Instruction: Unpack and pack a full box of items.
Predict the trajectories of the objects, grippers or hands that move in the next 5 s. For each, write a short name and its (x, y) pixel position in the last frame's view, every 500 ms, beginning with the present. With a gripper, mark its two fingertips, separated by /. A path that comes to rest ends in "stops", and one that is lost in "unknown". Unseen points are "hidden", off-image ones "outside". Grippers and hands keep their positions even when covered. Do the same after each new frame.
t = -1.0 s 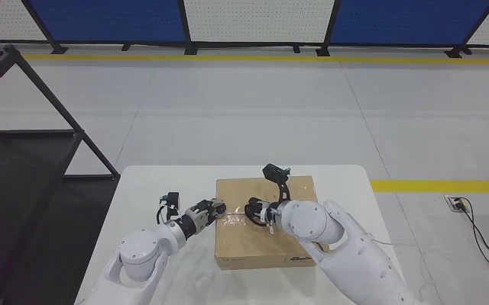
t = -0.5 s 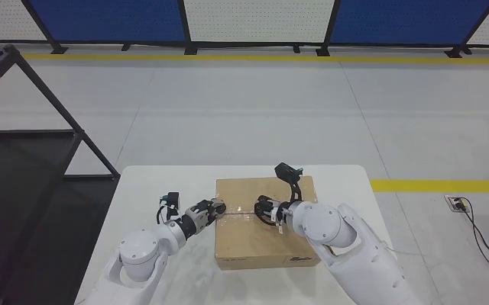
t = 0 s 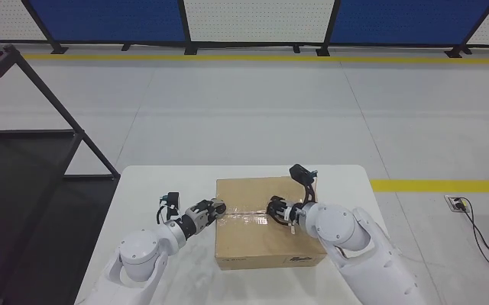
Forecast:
left gripper: (223, 202)/(223, 209) (223, 202)/(223, 209) (223, 202)/(223, 209) (223, 202)/(223, 209) (212, 194)/(213, 203) (208, 192)/(214, 213) (204, 190)/(214, 222) (205, 187)/(215, 219) (216, 185)/(224, 214) (254, 192)/(254, 204) (252, 202)/(252, 209)
right gripper: (270, 203)/(270, 210) (285, 201)/(284, 209) (296, 203)/(296, 210) (296, 201)/(296, 209) (297, 200)/(298, 207) (303, 199)/(304, 207) (311, 198)/(312, 206) (325, 195)/(326, 203) (333, 195)/(333, 203) (332, 194)/(332, 202) (337, 193)/(337, 201)

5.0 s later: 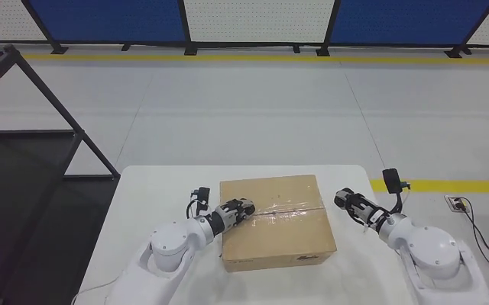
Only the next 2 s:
left gripper: (252, 202)/(252, 209) (251, 207)/(251, 214) (237, 195)/(238, 204) (197, 194)/(208, 209) (164, 192)/(184, 213)
right gripper: (337, 193)/(337, 201) (335, 192)/(335, 200) (336, 189)/(337, 197) (337, 179)/(343, 198) (338, 171)/(348, 200)

